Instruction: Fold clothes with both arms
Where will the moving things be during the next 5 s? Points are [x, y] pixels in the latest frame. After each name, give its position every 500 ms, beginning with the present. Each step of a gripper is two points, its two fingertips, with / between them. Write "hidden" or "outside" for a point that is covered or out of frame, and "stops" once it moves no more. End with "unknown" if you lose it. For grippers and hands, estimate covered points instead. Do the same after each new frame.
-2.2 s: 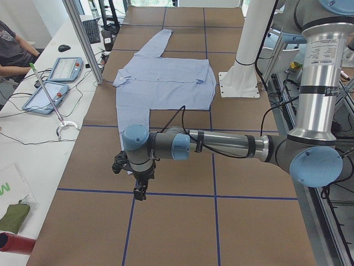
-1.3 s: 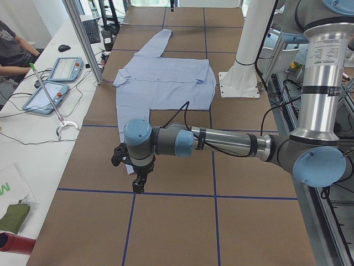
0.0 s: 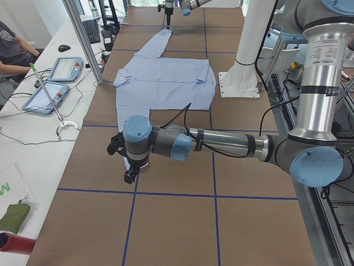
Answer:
robot's right gripper: [168, 29]/[168, 25] [169, 31]/[169, 28] [170, 32]/[170, 29] [170, 32]/[170, 30] [170, 32]/[170, 31] [168, 30]/[168, 29] [160, 25]/[160, 25] [150, 30]/[150, 30] [148, 48]/[148, 48] [150, 70]/[150, 70] [152, 85]/[151, 82]

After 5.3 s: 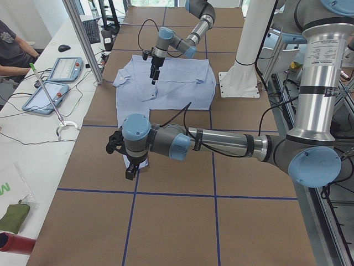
light blue shirt: [158, 92] [158, 92] [158, 92] [158, 92] [158, 92] [158, 92] [158, 91] [158, 91] [159, 89] [161, 86] [162, 83]
robot's left gripper: [133, 175]/[142, 157] [136, 171]/[141, 153] [139, 170]/[139, 154] [134, 171]/[133, 156] [136, 170]/[135, 159] [137, 168]/[136, 162] [137, 168]/[136, 163] [136, 159]/[136, 159] [132, 126]/[132, 126] [135, 81]/[135, 81] [138, 51]/[138, 51]
robot's right gripper: [153, 84]/[151, 79] [153, 69]/[152, 63] [160, 49]/[158, 43] [162, 40]/[160, 35] [162, 40]/[160, 35] [162, 40]/[160, 35] [162, 40]/[160, 35] [163, 40]/[161, 35] [167, 39]/[165, 33] [175, 36]/[173, 30] [177, 35]/[175, 29]

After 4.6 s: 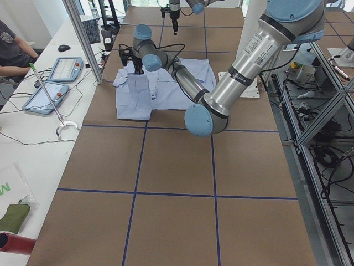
robot's left gripper: [137, 74]/[137, 74] [139, 48]/[139, 48] [146, 48]/[146, 48] [154, 56]/[154, 56] [166, 57]/[164, 53] [169, 65]/[165, 54] [172, 73]/[168, 61] [174, 72]/[170, 60] stops
robot's right gripper: [176, 35]/[174, 30] [177, 35]/[176, 29] [177, 35]/[176, 30] [177, 36]/[175, 30] [176, 37]/[174, 32] [179, 46]/[179, 41] [189, 57]/[189, 52] [198, 60]/[199, 55] [204, 62]/[205, 56] [206, 62]/[207, 57] [207, 62]/[207, 59]

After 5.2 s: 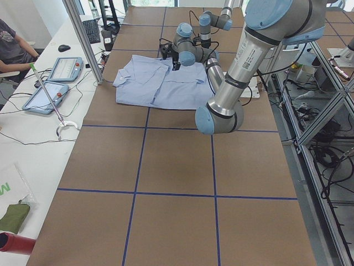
light blue shirt: [165, 83] [165, 83] [165, 83] [165, 83] [165, 83] [165, 82] [164, 82] [164, 82] [167, 82] [170, 81] [173, 81]
robot's left gripper: [173, 70]/[169, 58] [173, 71]/[169, 59] [181, 82]/[176, 71] [196, 97]/[192, 86] [203, 108]/[199, 99] [206, 111]/[202, 102] [206, 111]/[204, 105] [205, 107]/[205, 107] [209, 99]/[209, 99] [219, 92]/[219, 92] [225, 87]/[225, 87]
robot's right gripper: [207, 62]/[207, 60] [207, 61]/[207, 60] [207, 59]/[207, 59] [205, 58]/[205, 58] [204, 57]/[204, 57] [204, 57]/[204, 57] [204, 56]/[204, 56] [203, 56]/[203, 56] [205, 53]/[205, 53] [212, 49]/[212, 49] [215, 47]/[215, 47]

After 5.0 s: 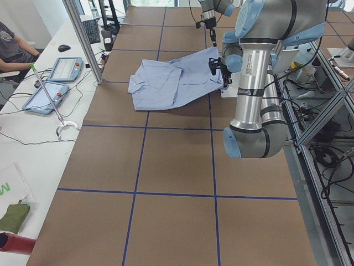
light blue shirt: [173, 81] [170, 83] [166, 85] [164, 86] [162, 86] [161, 86] [159, 86] [157, 85] stops
robot's left gripper: [224, 87]/[224, 87] [207, 86]/[207, 86] [186, 97]/[186, 97] [179, 104]/[179, 104] [174, 106]/[174, 106] [165, 106]/[165, 106] [158, 101]/[158, 101] [148, 102]/[148, 102] [143, 104]/[143, 103] [140, 106]/[140, 106] [139, 106]/[139, 106]
robot's right gripper: [215, 47]/[215, 47] [201, 48]/[201, 48] [186, 50]/[186, 50] [177, 49]/[177, 49] [170, 49]/[170, 49] [164, 50]/[164, 49] [159, 50]/[159, 49] [153, 50]/[153, 50] [148, 51]/[148, 50] [145, 50]/[145, 50] [143, 51]/[143, 51]

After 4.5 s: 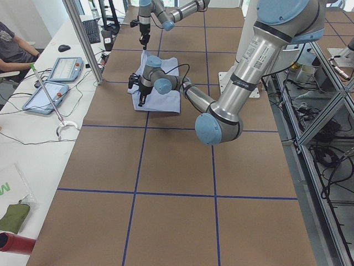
robot's left gripper: [140, 106]/[140, 106] [139, 106]/[139, 106] [137, 107]/[138, 101] [137, 105]/[138, 94] [138, 103]/[139, 92] stops
robot's right gripper: [145, 50]/[145, 50] [143, 51]/[143, 51] [143, 51]/[146, 49] [158, 51]/[162, 47] [170, 59]/[172, 55] [171, 62]/[173, 58] [171, 62]/[172, 60] [171, 61]/[171, 60] stops

